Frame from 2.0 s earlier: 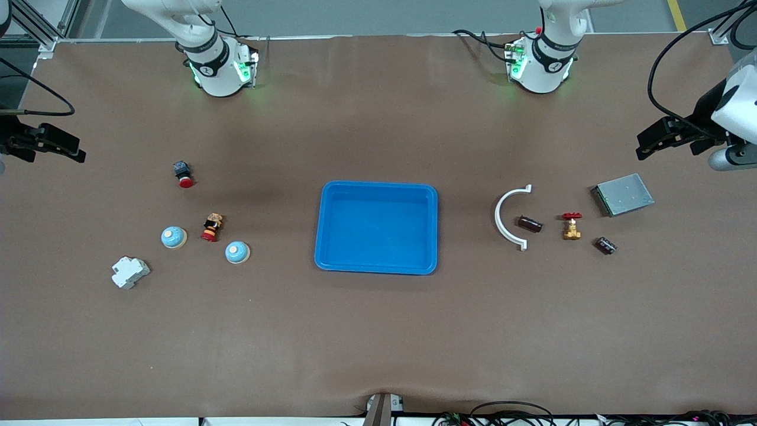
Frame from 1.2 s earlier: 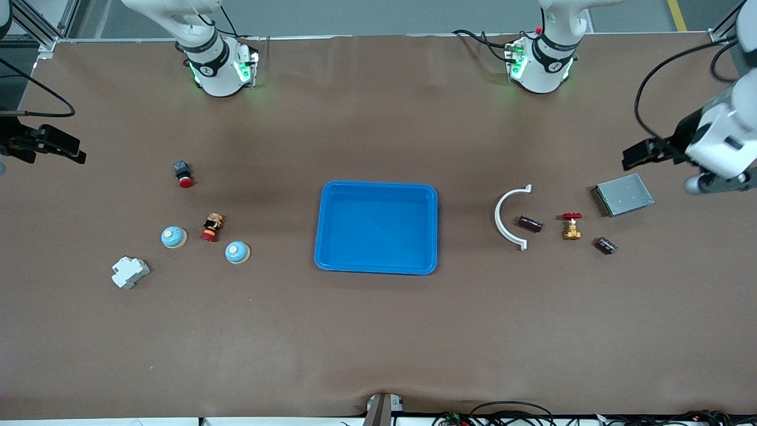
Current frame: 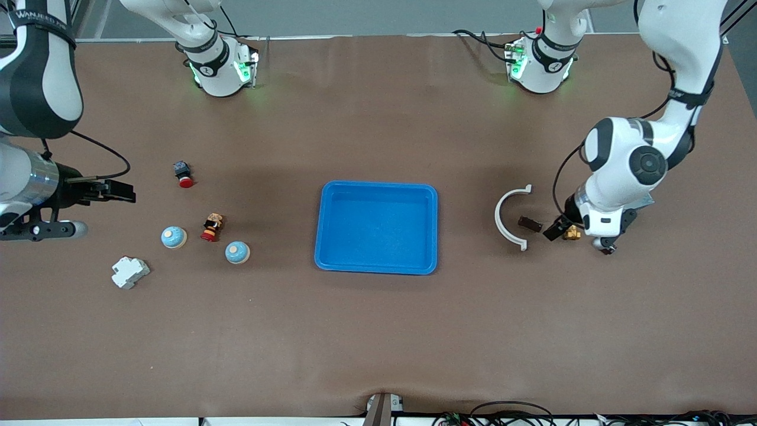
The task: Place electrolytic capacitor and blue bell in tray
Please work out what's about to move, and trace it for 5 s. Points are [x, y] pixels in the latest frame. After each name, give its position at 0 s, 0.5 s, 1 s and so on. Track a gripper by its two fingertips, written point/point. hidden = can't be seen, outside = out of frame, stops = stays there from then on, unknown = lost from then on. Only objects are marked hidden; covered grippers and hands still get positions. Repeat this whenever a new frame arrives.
dark cylindrical capacitor: [530, 224] [530, 224] [530, 223] [533, 223] [528, 228] [473, 222] [426, 215] [414, 214] stops
robot's left gripper: [548, 235]/[567, 214] [526, 237]/[539, 218] [527, 231]/[538, 214] [529, 229]/[534, 220] [529, 235]/[535, 226] [470, 230]/[475, 221] [423, 217]/[430, 208] [409, 213]/[415, 204] [404, 225]/[417, 203] [452, 254]/[463, 224] [534, 268]/[539, 234]
robot's right gripper: [92, 201]/[133, 198] [124, 208]/[160, 209] [160, 219]/[194, 224] [189, 234]/[221, 239] [211, 243]/[242, 246] [215, 248]/[245, 251] [219, 249]/[249, 252] [221, 250]/[250, 253] [222, 252]/[251, 255] [227, 253]/[249, 255] [234, 245]/[255, 246]

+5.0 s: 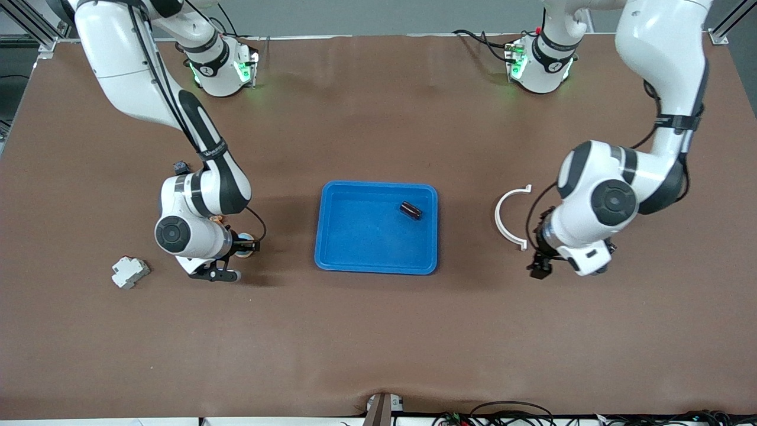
short black striped capacitor: hidden hidden [604, 245] [604, 246] [604, 248] [590, 249] [544, 245] [497, 242] [458, 242] [428, 245] [417, 243]
light blue bell: [242, 245] [264, 230] [302, 216] [324, 213] [335, 212] [340, 212] stops
robot's left gripper: [532, 268]/[537, 234] [589, 258]/[598, 227] [603, 263]/[614, 235] [601, 262]/[610, 239] [601, 254]/[606, 245] [599, 257]/[604, 248] [571, 253]/[577, 243] [510, 247]/[515, 237] [445, 248]/[450, 238] [423, 250]/[428, 240] [411, 241]/[416, 232]
robot's right gripper: [234, 245]/[254, 247] [247, 230]/[269, 233] [297, 212]/[318, 219] [314, 209]/[334, 216] [324, 209]/[345, 214] [329, 209]/[349, 215] [333, 209]/[352, 214] [330, 208]/[355, 214] [308, 197]/[340, 205] [186, 207]/[225, 207] [147, 226]/[182, 220]

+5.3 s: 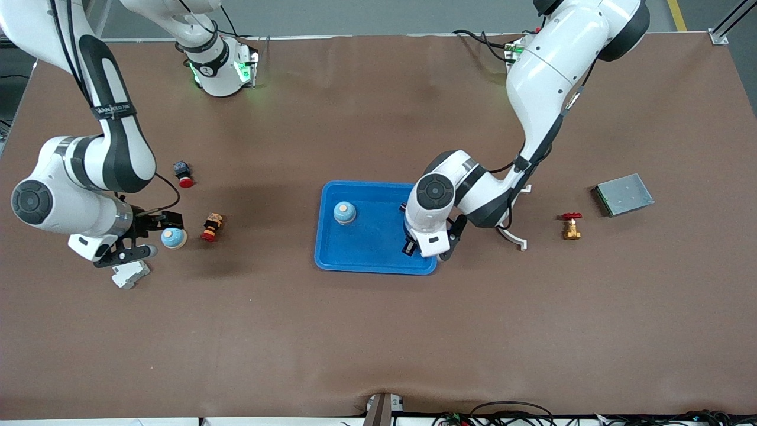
light blue bell: [174, 237] [174, 237] [174, 237] [174, 237] [174, 237] [174, 237] [174, 237] [174, 237] [173, 237] [195, 235] [233, 232]
robot's left gripper: [410, 247]/[417, 232] [429, 263]/[447, 234] [533, 271]/[561, 245] [628, 264]/[667, 243] [647, 234]/[693, 215] [667, 186]/[717, 172] [666, 149]/[717, 140] [652, 146]/[700, 139] [649, 145]/[698, 140] [642, 145]/[691, 141] [642, 145]/[691, 141]
robot's right gripper: [149, 234]/[181, 226] [130, 242]/[163, 231] [140, 243]/[172, 232] [146, 242]/[176, 229] [150, 245]/[179, 233] [153, 245]/[182, 232] [155, 244]/[184, 232] [155, 244]/[183, 232] [160, 243]/[181, 235] [159, 240]/[180, 231] [200, 227]/[225, 226]

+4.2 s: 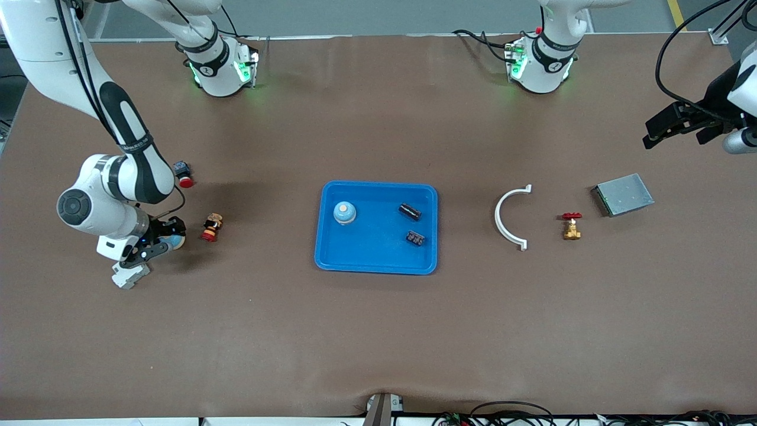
light blue bell: [173, 237] [210, 234] [248, 231] [285, 228] [312, 237] [325, 240] [333, 242] stops
robot's left gripper: [647, 145]/[696, 141] [640, 145]/[689, 141] [644, 147]/[693, 142] [632, 182]/[677, 176] [637, 178]/[683, 172] [661, 164]/[707, 156] [656, 138]/[704, 131] [647, 135]/[694, 128] [645, 136]/[695, 130] [653, 138]/[704, 131] [651, 135]/[703, 129]
robot's right gripper: [161, 242]/[182, 233] [166, 235]/[189, 229] [234, 220]/[259, 222] [275, 225]/[299, 228] [303, 233]/[326, 236] [320, 237]/[343, 240] [322, 240]/[344, 243] [324, 243]/[346, 246] [329, 241]/[350, 243] [326, 240]/[355, 243] [328, 236]/[359, 239]

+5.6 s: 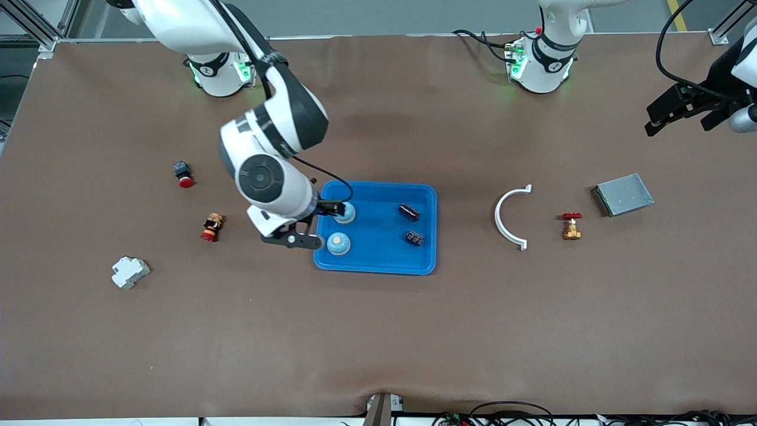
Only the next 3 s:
robot's right gripper: [301, 208]/[336, 212] [250, 180]/[289, 184] [149, 158]/[193, 161] [74, 152]/[118, 151] [41, 140]/[86, 141] [31, 138]/[79, 140] [23, 137]/[72, 139]

